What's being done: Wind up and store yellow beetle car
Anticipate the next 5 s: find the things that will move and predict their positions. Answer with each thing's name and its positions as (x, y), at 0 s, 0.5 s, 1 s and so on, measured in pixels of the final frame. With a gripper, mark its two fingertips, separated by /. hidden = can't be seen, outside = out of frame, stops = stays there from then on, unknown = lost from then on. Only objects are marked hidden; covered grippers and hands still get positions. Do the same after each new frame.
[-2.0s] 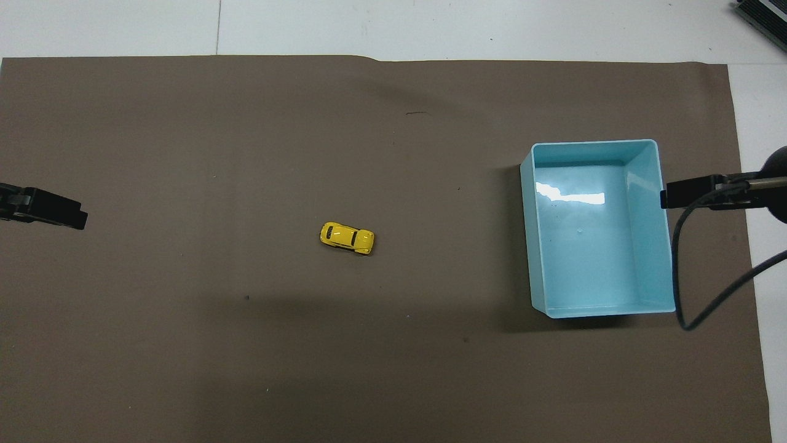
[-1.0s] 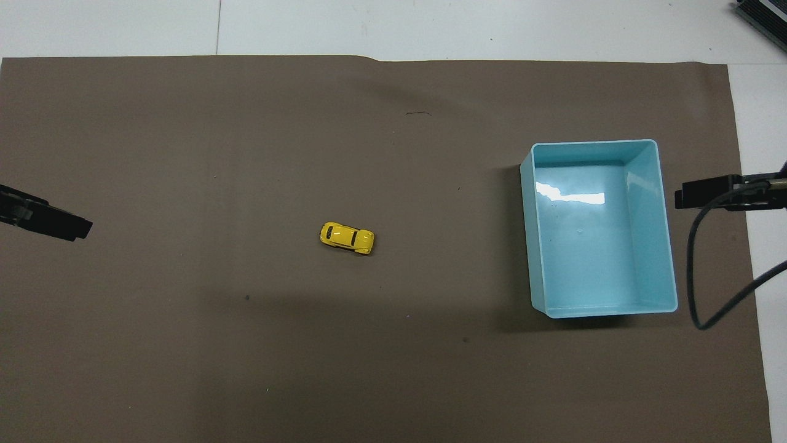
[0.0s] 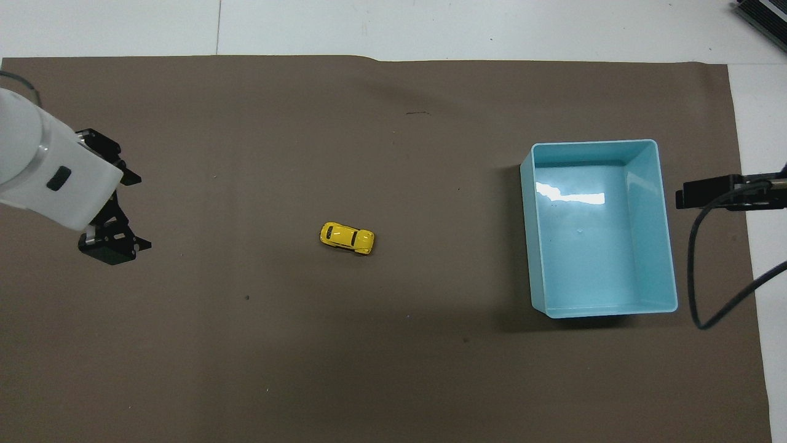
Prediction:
yellow toy beetle car: (347, 237) (347, 237) (347, 237) (347, 237) (347, 237) (347, 237) (345, 239) (337, 238) (323, 237) (300, 237) (277, 237)
robot's left gripper: (142, 242)/(133, 182) (204, 219)/(211, 165) (281, 230)/(289, 182) (327, 257)/(333, 212) (345, 268)/(349, 225) (345, 265)/(348, 224) (346, 253)/(345, 232) (340, 252)/(338, 231) (315, 250)/(312, 229) (293, 248)/(292, 227) (274, 245)/(274, 224)

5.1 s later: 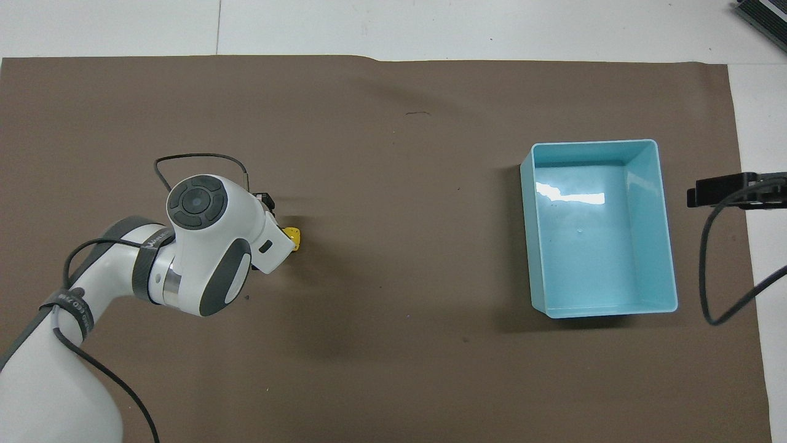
yellow toy beetle car: (274, 237) (310, 241) (469, 249) (496, 250) stops
robot's left gripper: (273, 245)/(272, 224) (261, 253)/(259, 211) (258, 242)/(234, 202) (227, 202)/(177, 187) (120, 180)/(59, 178) (71, 194)/(2, 200) (66, 201)/outside stops
robot's right gripper: (766, 201)/(694, 198) (766, 201)/(693, 198) (765, 201)/(693, 198) (766, 201)/(693, 198) (769, 212)/(697, 209) (739, 209)/(687, 254) (645, 208)/(629, 271) (571, 214)/(570, 270) (537, 214)/(538, 264) (520, 217)/(521, 264) (504, 224)/(506, 266)

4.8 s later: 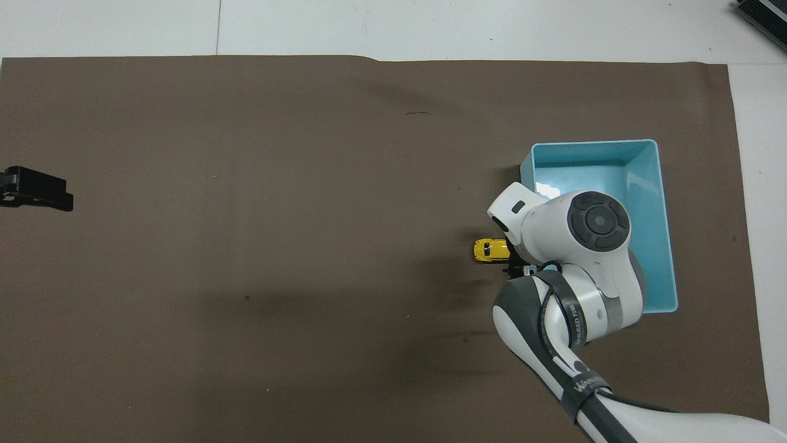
yellow toy beetle car: (500, 250) (500, 250) (498, 247) (489, 232) (489, 218) (575, 204) (601, 214) (604, 224) (586, 234) (579, 240) (577, 242)
robot's right gripper: (508, 222)/(510, 266) (504, 231)/(506, 261) (500, 233)/(502, 253) (485, 216)/(487, 236) (494, 203)/(495, 225) (578, 192)/(579, 215) (620, 207)/(623, 230) (595, 218)/(598, 239) (585, 226)/(588, 246) (581, 229)/(584, 249) (584, 209)/(592, 253)

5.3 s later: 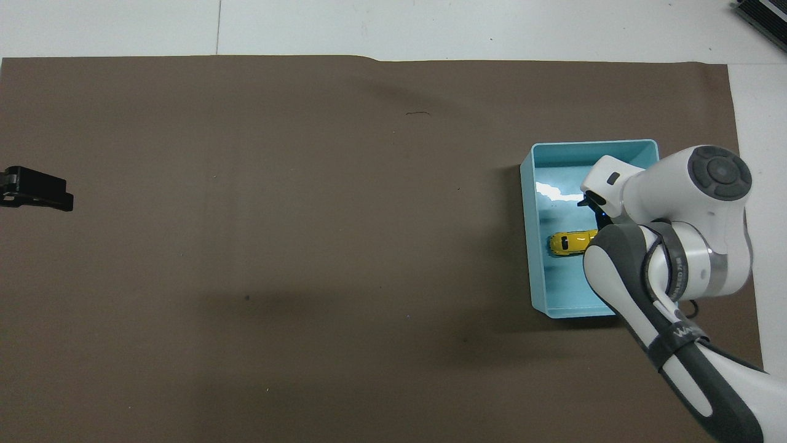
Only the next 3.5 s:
robot's right gripper: (591, 197)/(597, 243) (602, 180)/(588, 229) (653, 181)/(612, 221) (701, 184)/(639, 202) (717, 186)/(649, 193) (727, 188)/(659, 194) (736, 189)/(665, 197) (737, 189)/(666, 197)

